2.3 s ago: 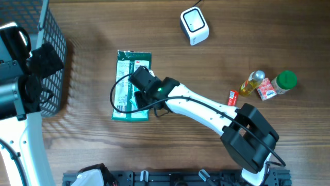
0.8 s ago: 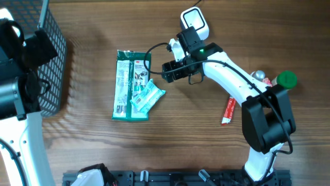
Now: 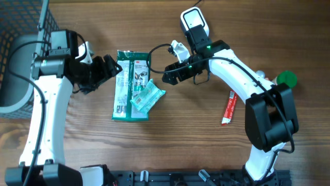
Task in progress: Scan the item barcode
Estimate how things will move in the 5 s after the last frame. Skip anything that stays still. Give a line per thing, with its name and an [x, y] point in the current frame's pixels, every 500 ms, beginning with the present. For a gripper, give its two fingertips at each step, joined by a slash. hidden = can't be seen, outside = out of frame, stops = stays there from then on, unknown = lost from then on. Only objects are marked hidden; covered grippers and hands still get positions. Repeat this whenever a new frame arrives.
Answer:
light teal wipes pack: [148, 97] [148, 97] [148, 97] [148, 96] [147, 96] [147, 96] [146, 96] [146, 96] [146, 96] [148, 92] [164, 61]
robot's left gripper: [101, 83]/[120, 70] [128, 102]/[134, 99] [135, 103]/[142, 99] [136, 104]/[140, 102] [137, 103]/[141, 101] [137, 103]/[141, 101] [137, 103]/[141, 101] [137, 103]/[141, 101] [133, 104]/[139, 101] [111, 71]/[119, 66] [84, 47]/[110, 34]
robot's right gripper: [163, 80]/[178, 73] [161, 79]/[175, 72] [161, 79]/[175, 72] [159, 84]/[172, 78] [156, 91]/[165, 88] [150, 91]/[158, 89] [150, 93]/[161, 91] [150, 93]/[156, 92] [154, 95]/[156, 94] [156, 92]/[158, 92] [173, 64]/[176, 63]

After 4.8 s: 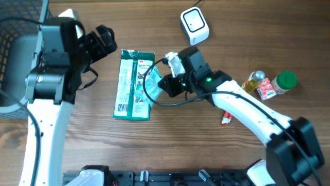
light teal wipes pack: [150, 87] [180, 32] hidden [197, 7] [200, 15] [198, 17] [196, 18] hidden [205, 79] [207, 95] [214, 98]
robot's right gripper: [160, 84]/[162, 83] [189, 30]/[191, 27] [190, 8]/[192, 6] [196, 0]/outside [194, 20]/[195, 17] [190, 16]/[191, 14] [185, 18]/[187, 16] [199, 16]/[202, 14] [204, 73]/[206, 72] [202, 88]/[213, 83] [180, 87]/[191, 85]

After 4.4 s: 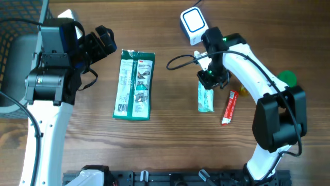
green 3M packet: [134, 85] [134, 85] [134, 85] [134, 85] [134, 85] [134, 85] [134, 85] [134, 85] [140, 83] [147, 81] [150, 80]
light teal wipes pack: [206, 95] [213, 98] [220, 101] [224, 101] stops
red stick sachet: [229, 107] [232, 109] [235, 110] [238, 111] [240, 111] [240, 111] [240, 111] [240, 111] [240, 111] hidden hidden
robot's left gripper: [84, 47]/[110, 34] [84, 47]/[110, 34] [84, 47]/[110, 34] [84, 47]/[110, 34] [84, 47]/[110, 34] [103, 71]/[110, 67] [111, 81]/[111, 80] [115, 90]/[115, 90] [123, 93]/[123, 93] [134, 94]/[135, 93] [134, 93]/[136, 93]
robot's right gripper: [206, 88]/[210, 86] [186, 84]/[197, 83] [190, 103]/[202, 101] [189, 97]/[200, 97] [166, 92]/[178, 92] [164, 91]/[176, 90] [164, 91]/[176, 90] [164, 91]/[176, 90] [164, 91]/[176, 90] [163, 91]/[176, 91] [152, 103]/[165, 101]

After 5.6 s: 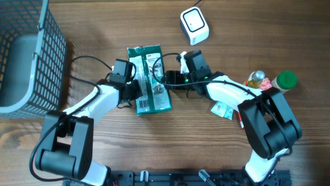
green 3M packet: [150, 80] [150, 80] [150, 81] [151, 81] [152, 81] [151, 81] [158, 78] [162, 31] [188, 6] [186, 6] [183, 8]
robot's left gripper: [134, 93]/[136, 93] [134, 93]/[136, 92] [134, 93]/[136, 92] [134, 93]/[136, 92] [128, 91]/[133, 89] [103, 80]/[124, 70] stops
robot's right gripper: [161, 81]/[178, 81] [154, 79]/[167, 78] [151, 88]/[159, 87] [145, 94]/[151, 92] [148, 95]/[149, 95] [148, 95]/[150, 95] [158, 89]/[158, 89] [179, 46]/[179, 46] [185, 2]/[185, 1] [186, 3]/[186, 3] [185, 6]/[185, 5]

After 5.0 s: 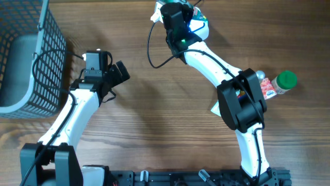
green 3M packet: [183, 8] [190, 7] [182, 10] [177, 20] [173, 56] [169, 84] stops
robot's left gripper: [103, 81]/[124, 70] [103, 81]/[124, 70] [103, 81]/[124, 70] [103, 81]/[124, 70] [103, 81]/[124, 70] [103, 81]/[124, 70] [103, 81]/[124, 70] [102, 80]/[123, 69] [67, 68]/[94, 59] [59, 113]/[86, 106] [53, 118]/[79, 110]
robot's right gripper: [185, 6]/[185, 5] [192, 3]/[192, 3] [182, 21]/[183, 20] [180, 31]/[180, 31] [169, 83]/[187, 77] [166, 77]/[187, 72] [159, 61]/[179, 54] stops

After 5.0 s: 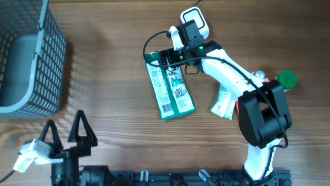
robot's left gripper: [53, 118]/[79, 110] [57, 93]/[85, 98] [79, 92]/[102, 91] [94, 98]/[120, 100] stops
robot's right gripper: [159, 60]/[179, 54] [159, 60]/[179, 54] [159, 60]/[179, 54] [159, 60]/[179, 54] [159, 60]/[179, 54] [159, 60]/[179, 54] [159, 60]/[179, 54] [159, 60]/[179, 54] [158, 49]/[180, 41] [193, 53]/[226, 31] [237, 99]/[272, 84]

